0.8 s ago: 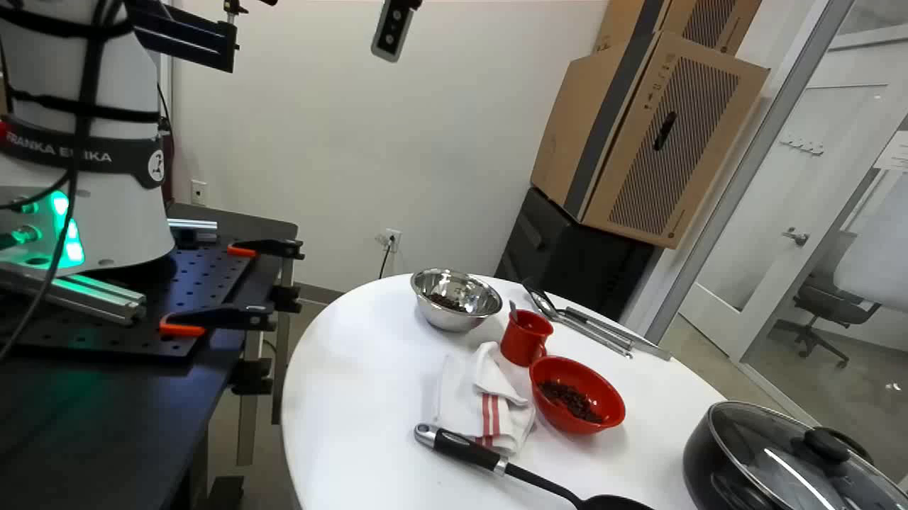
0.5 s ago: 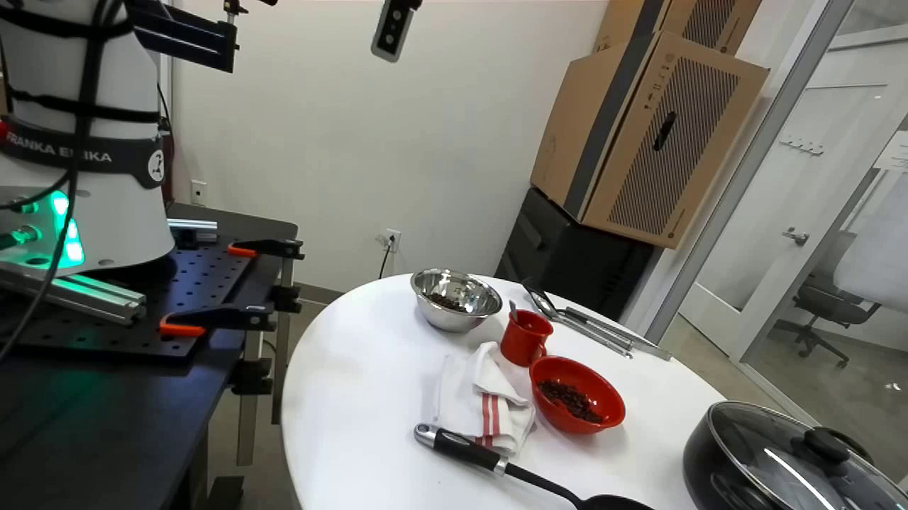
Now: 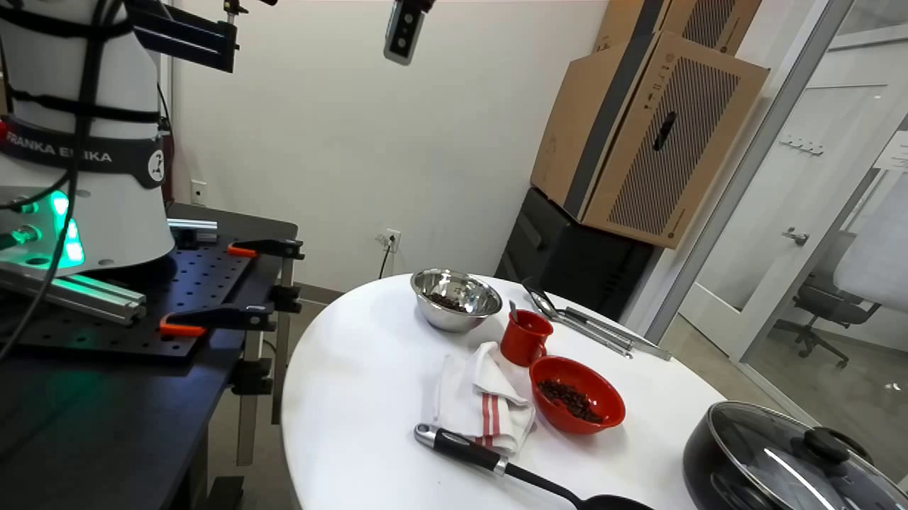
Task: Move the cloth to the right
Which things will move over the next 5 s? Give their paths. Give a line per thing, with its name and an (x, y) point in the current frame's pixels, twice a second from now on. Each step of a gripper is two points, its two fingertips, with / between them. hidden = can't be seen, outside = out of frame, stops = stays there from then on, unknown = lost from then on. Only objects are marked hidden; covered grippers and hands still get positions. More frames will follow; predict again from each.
gripper: (393, 62)/(394, 50) (443, 134)/(440, 114) (447, 209)/(451, 179) (453, 272)/(465, 240) (453, 281)/(467, 249) (430, 316)/(448, 286) (449, 355)/(469, 326) (471, 388)/(492, 359) (487, 393)/(506, 366) (483, 401)/(503, 376) (481, 408)/(497, 389)

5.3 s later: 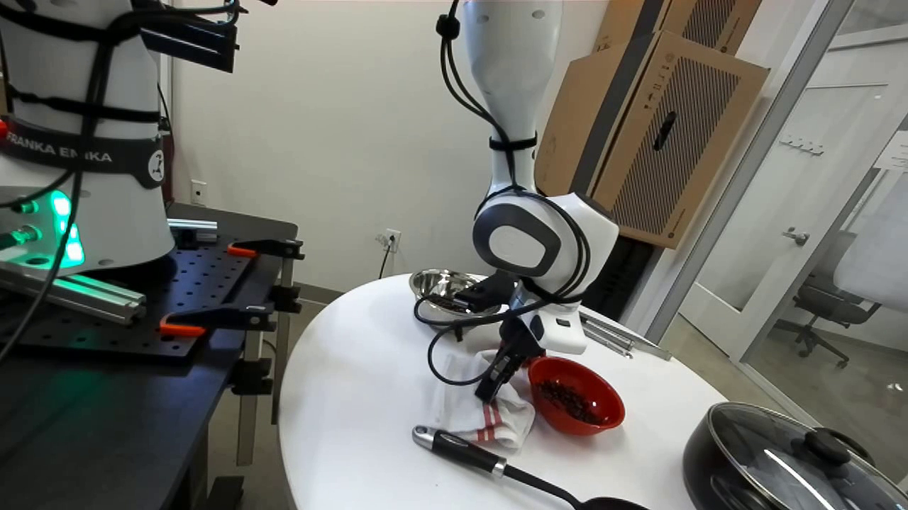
white cloth with red stripes: (482, 401) (484, 384) (488, 352) (502, 332) (485, 344) (441, 374) (432, 412) (430, 486) (435, 509) stops
gripper: (483, 405)/(492, 394) (484, 382)/(484, 382) (483, 346)/(483, 346) (511, 319)/(511, 319) (507, 338)/(507, 338) (469, 356)/(469, 356) (461, 394)/(461, 394) (475, 471)/(475, 471) outside outside outside

